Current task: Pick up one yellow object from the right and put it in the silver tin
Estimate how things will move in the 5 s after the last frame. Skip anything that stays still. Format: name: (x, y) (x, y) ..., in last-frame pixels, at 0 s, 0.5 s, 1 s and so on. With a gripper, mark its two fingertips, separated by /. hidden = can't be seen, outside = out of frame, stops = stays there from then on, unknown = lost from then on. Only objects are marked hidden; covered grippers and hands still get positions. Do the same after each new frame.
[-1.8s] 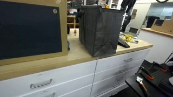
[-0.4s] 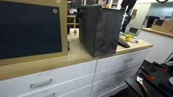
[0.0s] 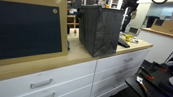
gripper: (128, 16)/(122, 14) (131, 20)/(124, 18) (132, 22)/(124, 20) (135, 24)/(127, 22) (134, 24)/(126, 22) (137, 28)/(128, 26) (139, 32)/(131, 30) (138, 34)/(131, 33) (137, 34)/(130, 33) stops

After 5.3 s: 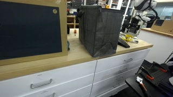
gripper: (134, 34)/(128, 33) (132, 36)/(126, 36) (132, 37)/(125, 37) (131, 37)/(125, 36) (131, 37)/(125, 37) (129, 38)/(123, 38) (128, 38)/(122, 39) (127, 40)/(123, 41) (127, 39)/(124, 40) (128, 37)/(124, 38) (127, 38)/(124, 39)

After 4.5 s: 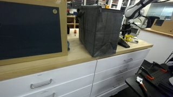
gripper: (128, 37)/(124, 38) (127, 38)/(124, 40) (128, 39)/(126, 41) (128, 40)/(127, 40) (128, 40)/(128, 41) (129, 40)/(128, 41) (128, 40)/(128, 41) (128, 36)/(127, 36) (127, 37)/(126, 38) (127, 40)/(127, 41) (127, 38)/(127, 40)

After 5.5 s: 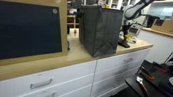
gripper: (126, 38)/(125, 41) (124, 39)/(124, 41) (124, 40)/(124, 40) (124, 40)/(124, 40) (126, 38)/(125, 39) (125, 32)/(124, 32) (127, 32)/(125, 32) (131, 34)/(127, 34) (135, 35)/(130, 36) (135, 38)/(130, 38) (134, 38)/(129, 39)

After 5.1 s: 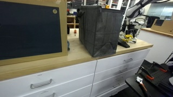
yellow T-handle hex key: (124, 37) (124, 37) (124, 37) (124, 37) (124, 37) (124, 37) (125, 34) (123, 27) hidden hidden hidden
gripper: (134, 38)/(129, 39) (132, 38)/(127, 39) (133, 38)/(129, 39) (133, 39)/(130, 40) (131, 40)/(130, 40) (131, 40)/(130, 40) (128, 34)/(127, 34) (123, 27)/(122, 26) (119, 22)/(118, 22) (117, 19)/(116, 18) (117, 13)/(117, 12)

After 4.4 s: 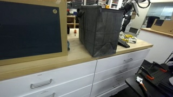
gripper: (117, 20)/(116, 19) (117, 14)/(117, 13) (116, 14)/(116, 12) (111, 17)/(111, 15) (109, 18)/(109, 17) (112, 20)/(112, 19) (113, 22)/(113, 20) (115, 25)/(115, 18) (120, 25)/(118, 19) (123, 25)/(119, 22) (122, 25)/(116, 23)

